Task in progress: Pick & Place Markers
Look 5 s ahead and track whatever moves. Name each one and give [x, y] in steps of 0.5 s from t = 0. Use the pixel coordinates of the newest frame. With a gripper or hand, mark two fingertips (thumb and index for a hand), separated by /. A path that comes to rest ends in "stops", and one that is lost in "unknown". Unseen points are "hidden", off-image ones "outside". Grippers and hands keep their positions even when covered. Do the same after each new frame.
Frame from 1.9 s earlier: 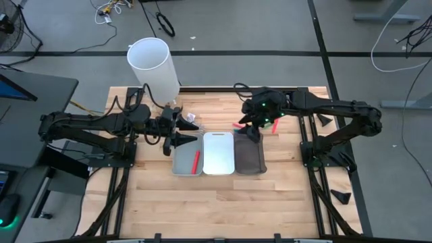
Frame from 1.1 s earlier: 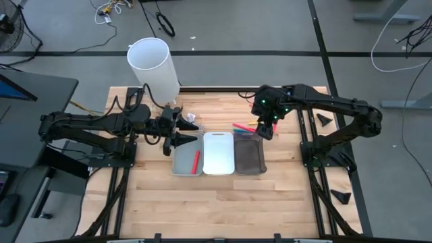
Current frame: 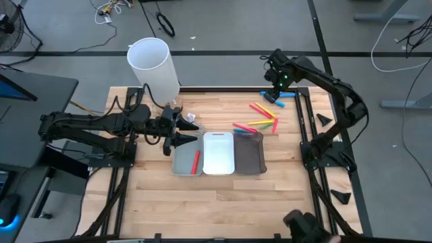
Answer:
light blue marker: [274, 101] [274, 101] [274, 101] [274, 101] [274, 101] [273, 100] [274, 99] [275, 94] [274, 86] [268, 75] [256, 64]
hand on the left: outside [317, 211]/[333, 218] [304, 201]/[319, 208] [296, 199]/[311, 207] [290, 198]/[305, 206] [291, 197]/[306, 205] [296, 200]/[311, 208] [310, 212]/[326, 220] [328, 227]/[341, 234] outside outside
robot's right gripper: [271, 97]/[276, 91] [273, 91]/[279, 85] [275, 99]/[280, 93] [274, 104]/[279, 98] [274, 106]/[278, 101] [275, 104]/[276, 103] [278, 103]/[279, 102] [277, 97]/[278, 95] [274, 90]/[276, 88] [267, 77]/[269, 76] [253, 67]/[255, 66]

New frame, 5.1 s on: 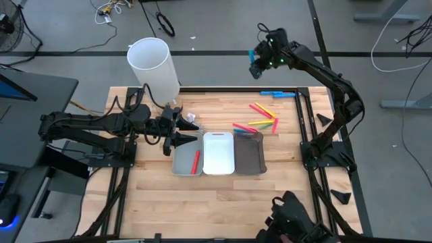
light blue marker: [253, 61] [236, 58] [221, 81] [209, 102] [210, 114] [212, 122] [211, 125] [211, 126] [211, 127] stops
robot's left gripper: [199, 129]/[197, 138] [199, 129]/[197, 138] [199, 129]/[197, 138] [199, 129]/[197, 138] [199, 129]/[197, 138] [199, 129]/[197, 138] [201, 128]/[200, 138] [208, 130]/[206, 141] [215, 130]/[214, 140] [215, 134]/[214, 137] [215, 131]/[215, 135]
robot's right gripper: [250, 64]/[252, 63] [233, 61]/[234, 60] [217, 83]/[217, 81] [206, 109]/[206, 107] [210, 116]/[210, 114] [210, 128]/[210, 125] [208, 130]/[208, 127] [208, 131]/[208, 128] [208, 131]/[208, 128] [209, 132]/[209, 129] [213, 136]/[213, 130]

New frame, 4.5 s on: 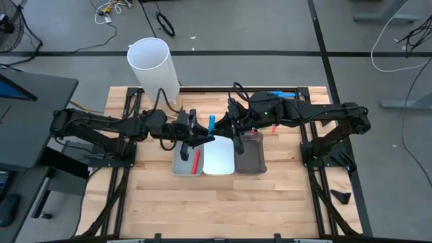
light blue marker: [211, 128] [209, 129] [206, 131] [203, 133] [187, 141] [181, 148] [180, 152] [183, 156] [188, 159] [195, 160] [195, 159]
robot's left gripper: [215, 134]/[214, 137] [215, 131]/[215, 135] [211, 138]/[212, 139] [200, 148]/[203, 148] [184, 155]/[187, 155] [175, 157]/[178, 156] [177, 160]/[180, 160] [178, 162]/[181, 162] [178, 163]/[185, 162] [183, 161]/[193, 161] [198, 155]/[203, 160]
robot's right gripper: [209, 132]/[209, 129] [213, 136]/[213, 130] [228, 133]/[228, 126] [232, 131]/[231, 124] stops

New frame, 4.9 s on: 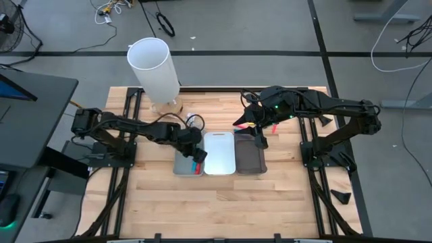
robot's left gripper: [197, 156]/[203, 160] [202, 152]/[203, 159] [209, 133]/[208, 143] [209, 129]/[206, 139] [205, 131]/[202, 141] [190, 127]/[188, 136] stops
robot's right gripper: [234, 133]/[233, 126] [234, 133]/[233, 126] [233, 132]/[233, 125] [231, 132]/[231, 125] [229, 134]/[229, 127] [229, 134]/[229, 128] [234, 136]/[235, 128] [252, 126]/[252, 112] [263, 106]/[265, 93] [262, 87]/[264, 74] [271, 83]/[272, 71]

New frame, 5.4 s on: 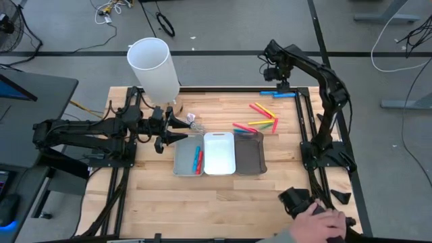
blue marker: [284, 95] [284, 95] [284, 95] [284, 95] [284, 95] [284, 96] [286, 97] [287, 99] [284, 94] [275, 84] [265, 74]
hand on the left: [315, 204]/[333, 213] [308, 205]/[329, 216] [300, 206]/[321, 218] [294, 207]/[313, 218] [289, 207]/[308, 217] [288, 207]/[307, 218] [289, 208]/[308, 218] [291, 208]/[310, 219] [298, 211]/[317, 222] [308, 216]/[325, 227] [318, 221]/[334, 232]
hand on the right: [316, 219]/[319, 201] [315, 220]/[318, 204] [310, 221]/[314, 204] [306, 221]/[310, 205] [302, 220]/[306, 205] [302, 223]/[306, 209] [305, 225]/[309, 213] [307, 228]/[313, 217] [311, 230]/[315, 219] outside outside
robot's right gripper: [283, 87]/[282, 77] [290, 95]/[288, 86] [292, 97]/[289, 87] [290, 101]/[286, 92] [286, 102]/[282, 93] [286, 103]/[283, 98] [285, 102]/[285, 101] [288, 102]/[287, 100] [289, 99]/[289, 97] [285, 90]/[285, 88] [261, 75]/[262, 73]

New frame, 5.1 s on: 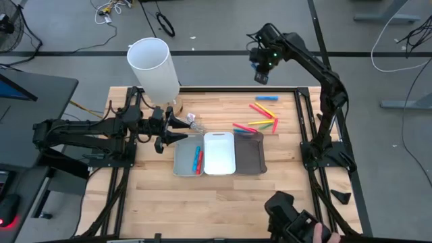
blue marker: [260, 72] [241, 72] [225, 82] [216, 106] [212, 126] [210, 131] stops
robot's left gripper: [190, 127]/[188, 136] [190, 127]/[188, 136] [190, 127]/[188, 136] [190, 127]/[188, 136] [190, 127]/[188, 136] [190, 129]/[187, 138] [195, 132]/[193, 143] [215, 136]/[213, 147] [217, 142]/[216, 145] [216, 138]/[216, 141] [212, 142]/[213, 143]
robot's right gripper: [256, 72]/[257, 70] [234, 68]/[234, 66] [223, 83]/[223, 81] [213, 109]/[213, 106] [210, 132]/[210, 129] [208, 134]/[208, 131] [208, 135]/[208, 132] [210, 139]/[209, 136] [211, 141]/[210, 138] [223, 141]/[221, 133] [238, 134]/[235, 123]

